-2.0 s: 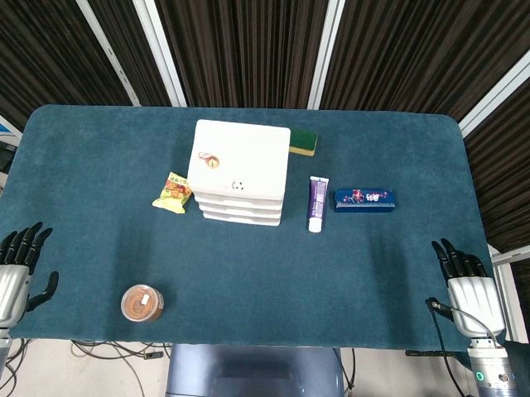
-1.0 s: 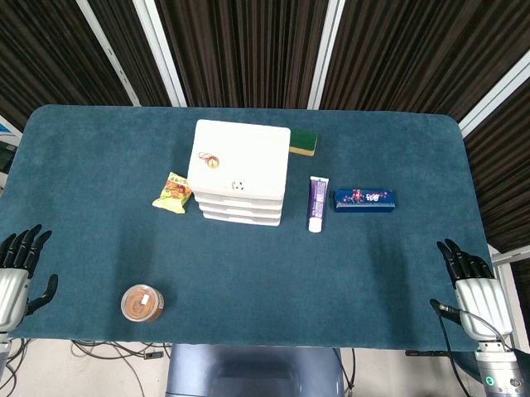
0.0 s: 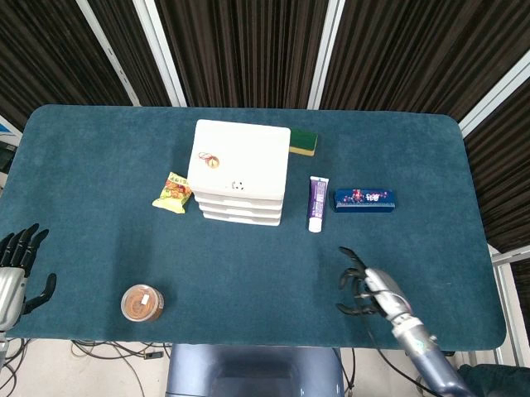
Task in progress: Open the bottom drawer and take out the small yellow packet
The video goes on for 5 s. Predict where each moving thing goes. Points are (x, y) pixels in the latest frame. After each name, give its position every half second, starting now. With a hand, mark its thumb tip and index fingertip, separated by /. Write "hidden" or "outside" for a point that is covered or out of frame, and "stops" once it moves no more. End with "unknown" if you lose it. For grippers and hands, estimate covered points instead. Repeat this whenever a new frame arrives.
clear plastic drawer: (243, 195) (243, 195) (243, 195) (243, 195) (243, 195) (243, 195) (243, 195) (242, 196) (240, 198) (239, 200) (234, 202)
tiny soccer ball: (238, 185) (238, 185) (238, 185) (238, 185) (238, 185) (238, 185) (237, 185) (236, 185) (231, 187) (229, 190) (226, 192)
right robot hand: (337, 305)/(340, 248) (282, 291)/(285, 243) (248, 271)/(251, 229) (237, 255)/(241, 217) (230, 248)/(236, 212) (225, 245)/(230, 210) (222, 245)/(228, 209) (218, 245)/(225, 210) (215, 249)/(220, 213) (214, 254)/(218, 217) (212, 260)/(213, 222)

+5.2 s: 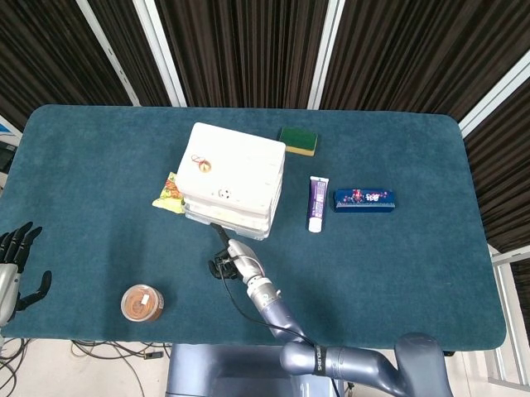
clear plastic drawer: (231, 203) (230, 206) (230, 206) (230, 206) (230, 206) (230, 206) (228, 209) (226, 214) (225, 220) (224, 224) (223, 227)
small yellow packet: hidden hidden hidden hidden hidden hidden hidden (228, 222) (227, 227) (227, 231) (226, 234)
right robot hand: (210, 262)/(211, 224) (214, 266)/(214, 228) (220, 271)/(217, 232) (224, 268)/(218, 228) (229, 263)/(224, 223) (227, 262)/(223, 222) (224, 265)/(219, 226) (225, 270)/(218, 233) (226, 274)/(216, 240) (227, 277)/(216, 245) (226, 280)/(215, 248)

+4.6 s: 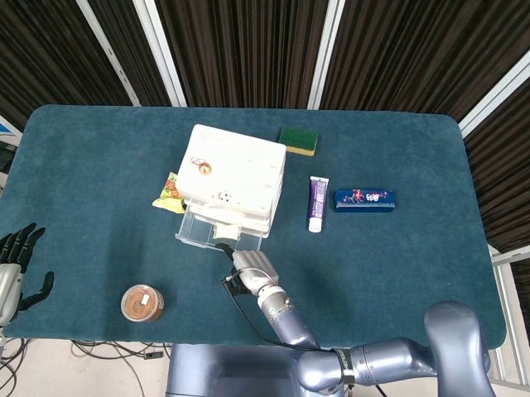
right robot hand: (227, 278)/(216, 246) (225, 280)/(215, 248) (224, 283)/(214, 251) (223, 286)/(213, 254) (223, 287)/(212, 255) (222, 286)/(211, 254) (225, 285)/(213, 254) (225, 286)/(214, 254) (227, 284)/(216, 250) (230, 281)/(220, 245) (230, 273)/(219, 235)

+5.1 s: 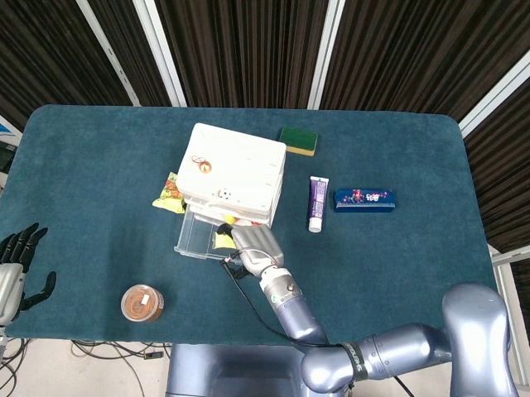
right robot hand: (229, 271)/(219, 232) (227, 259)/(217, 226) (222, 255)/(216, 227) (222, 254)/(217, 229) (221, 253)/(218, 232) stops

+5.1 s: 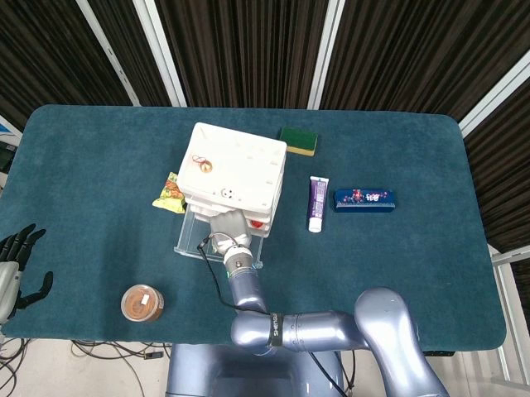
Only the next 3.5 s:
small yellow packet: hidden (220, 243) (234, 240) (266, 233) (311, 244) (311, 249) (305, 256) (304, 257)
right robot hand: (221, 250)/(220, 237) (222, 251)/(220, 237) (237, 249)/(233, 232) (269, 243)/(264, 223) (315, 254)/(309, 234) (314, 258)/(310, 240) (316, 265)/(310, 233) (340, 248)/(339, 206)

